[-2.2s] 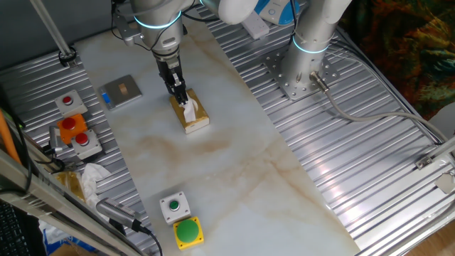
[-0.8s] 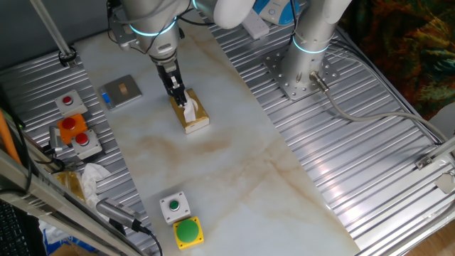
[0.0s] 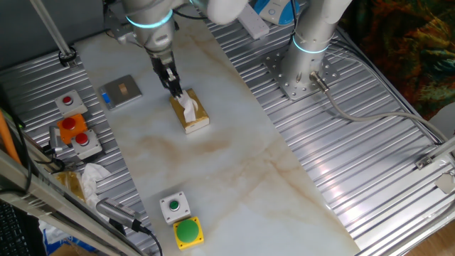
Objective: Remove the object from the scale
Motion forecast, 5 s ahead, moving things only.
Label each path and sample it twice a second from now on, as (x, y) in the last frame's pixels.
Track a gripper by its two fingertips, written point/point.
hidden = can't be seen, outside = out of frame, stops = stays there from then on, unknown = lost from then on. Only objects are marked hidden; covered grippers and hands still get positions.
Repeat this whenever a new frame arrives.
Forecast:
gripper: (177, 98)/(163, 75) (155, 89)/(141, 69) (140, 90)/(126, 71) (137, 93)/(126, 78) (134, 90)/(123, 76) (130, 93)/(119, 79) (126, 94)/(116, 80) (126, 94)/(116, 80) (124, 93)/(118, 84) stops

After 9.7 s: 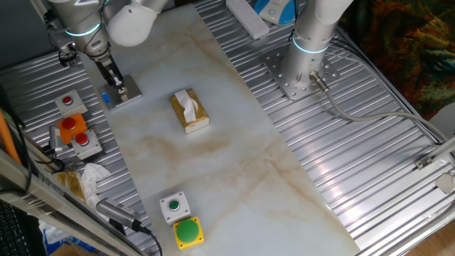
small wooden block: (123, 90) (123, 90) (124, 85) (125, 91) (136, 109) (148, 126) (155, 133) (155, 134) (154, 135) stops
gripper: (122, 93)/(119, 88) (122, 93)/(119, 88) (122, 88)/(120, 85) (123, 95)/(121, 92) (135, 115)/(134, 111) (147, 131)/(146, 127) (153, 137)/(152, 133) (153, 137)/(151, 133) (153, 137)/(151, 133) (154, 139)/(150, 130) (155, 140)/(147, 119)

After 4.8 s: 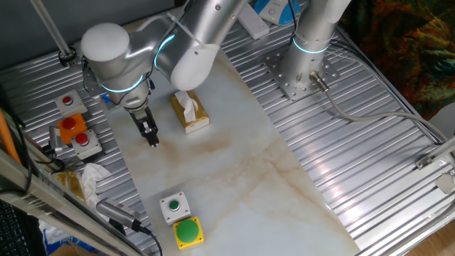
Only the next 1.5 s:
gripper: (155, 142)/(148, 125) (155, 135)/(145, 111) (156, 115)/(146, 96) (155, 106)/(147, 91)

